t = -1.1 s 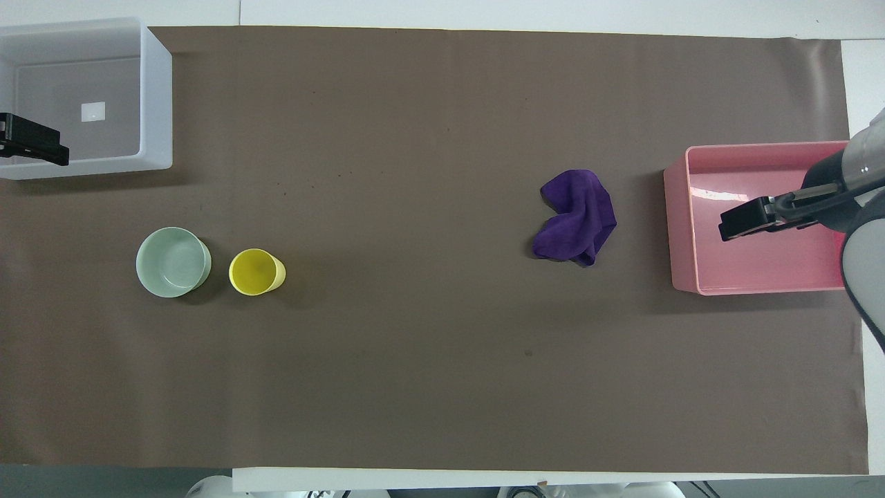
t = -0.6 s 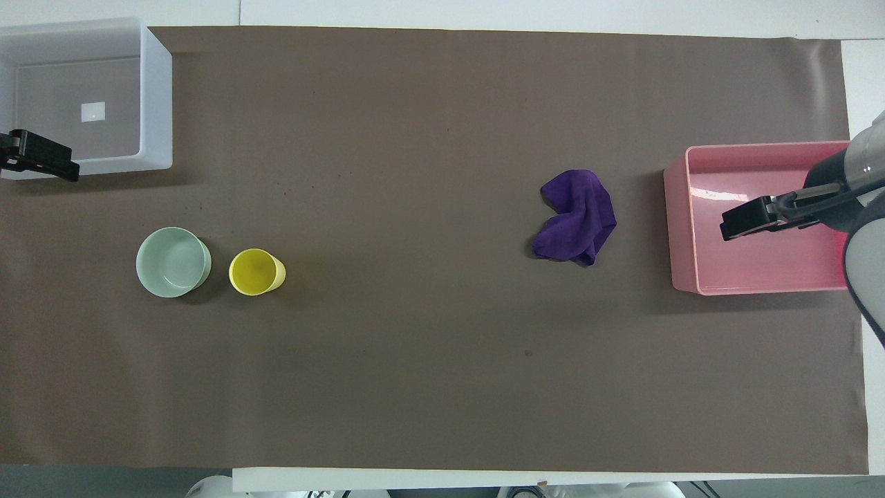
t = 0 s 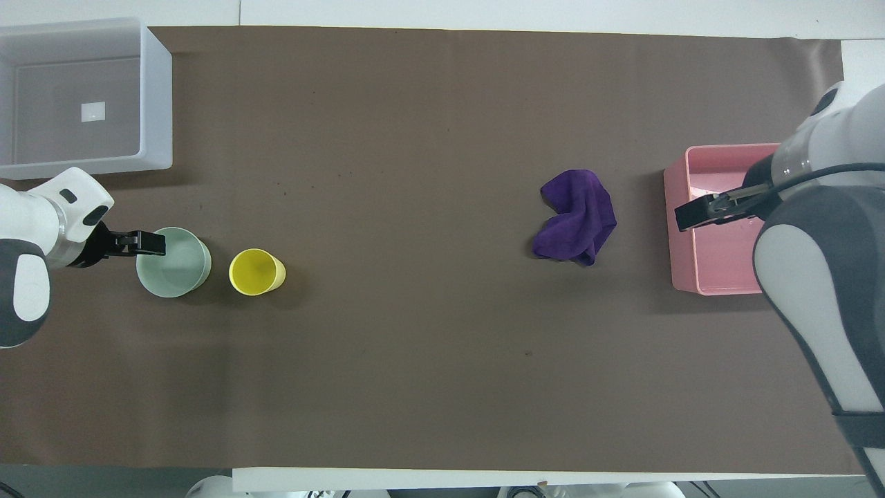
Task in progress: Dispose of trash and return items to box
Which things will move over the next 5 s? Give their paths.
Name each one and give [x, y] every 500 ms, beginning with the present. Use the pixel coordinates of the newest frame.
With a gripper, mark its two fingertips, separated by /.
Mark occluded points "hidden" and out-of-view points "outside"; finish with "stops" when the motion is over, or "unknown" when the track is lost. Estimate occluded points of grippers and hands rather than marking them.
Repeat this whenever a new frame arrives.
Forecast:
pale green bowl: [173, 261] [174, 261] [112, 171] [67, 99] [91, 95] stops
yellow cup: [257, 273] [257, 273] [257, 273] [257, 273] [257, 273] [257, 273] [257, 273] [254, 268] [200, 227] [60, 128] [53, 96]
purple cloth: [577, 217] [577, 217] [577, 217] [579, 216] [597, 205] [674, 196] [747, 214] [754, 240] [732, 241] stops
robot's left gripper: [160, 248]/[106, 252] [170, 249]/[149, 250] [66, 176]/[64, 177] [37, 98]/[36, 98] [58, 93]/[30, 101] [124, 141]/[66, 148] [251, 251]/[196, 257] [250, 266]/[225, 269] [196, 246]/[194, 247] outside [32, 93]/[30, 94]
robot's right gripper: [747, 212]/[684, 224] [666, 193]/[614, 206] [619, 191]/[572, 203] [600, 200]/[579, 205] [605, 192]/[601, 192] [697, 174]/[692, 174] [788, 201]/[783, 202] [790, 221]/[769, 225] [790, 200]/[742, 212] [834, 200]/[777, 211] [842, 215]/[772, 228]

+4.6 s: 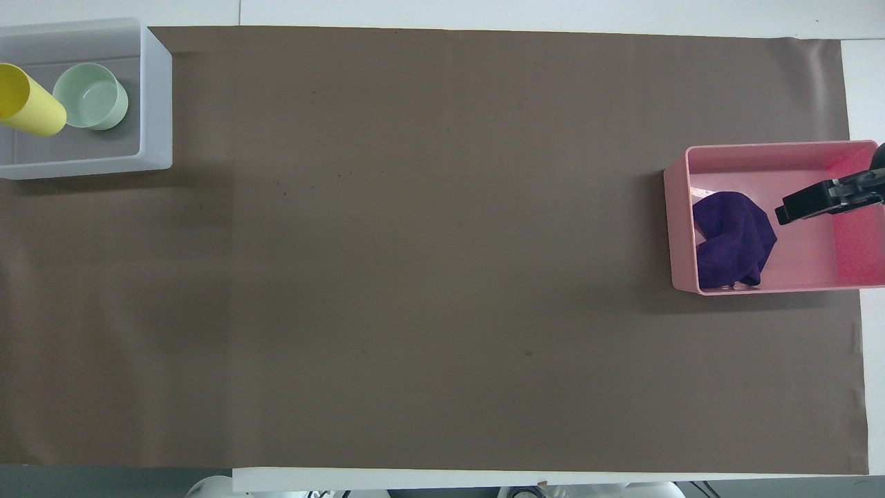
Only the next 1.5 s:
yellow cup: [21, 100] [65, 94] [78, 93] [77, 93]
robot's left gripper: outside [45, 96]/[43, 97] [75, 86]/[39, 104] [57, 123]/outside

